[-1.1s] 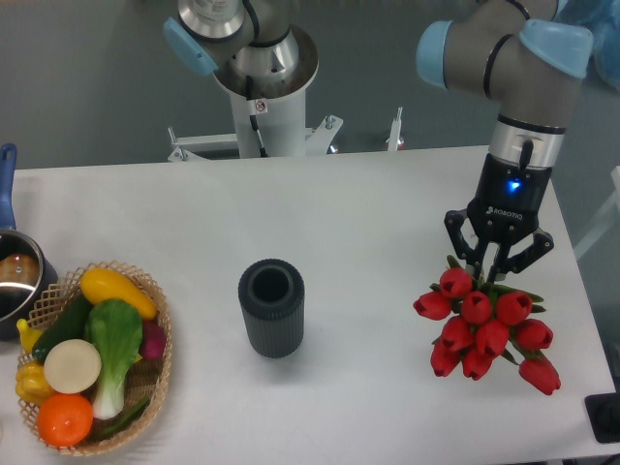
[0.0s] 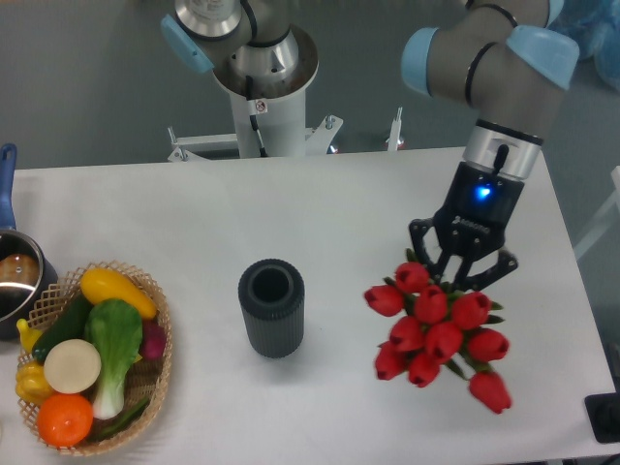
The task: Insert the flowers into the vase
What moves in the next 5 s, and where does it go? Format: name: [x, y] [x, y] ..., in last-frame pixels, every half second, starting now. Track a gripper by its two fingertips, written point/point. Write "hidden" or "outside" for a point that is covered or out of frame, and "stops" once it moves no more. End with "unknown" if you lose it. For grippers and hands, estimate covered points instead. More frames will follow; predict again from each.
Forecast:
red tulip bouquet: [439, 328] [368, 299] [300, 239] [254, 228] [252, 221] [264, 216] [271, 224] [277, 234] [282, 245] [281, 254] [279, 258]
gripper: [440, 310]/[432, 307] [366, 313]/[358, 308] [301, 278]/[294, 271] [260, 261]/[254, 255] [254, 259]/[249, 253] [264, 260]/[258, 254] [268, 267]/[263, 261] [275, 272]/[269, 266] [278, 283]/[273, 277] stops

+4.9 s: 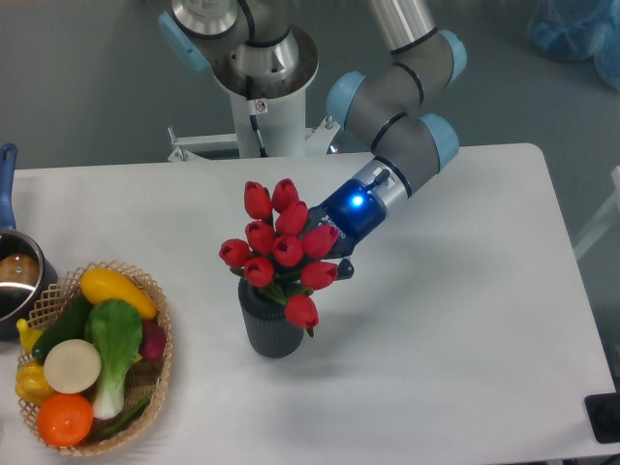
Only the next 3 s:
red tulip bouquet: [280, 255] [274, 269] [273, 278] stops
gripper: [276, 286]/[269, 279] [284, 292]/[266, 272] [302, 298]/[264, 257] [316, 294]/[272, 250] [320, 281]/[275, 239] [346, 276]/[299, 240] [422, 234]/[371, 211]

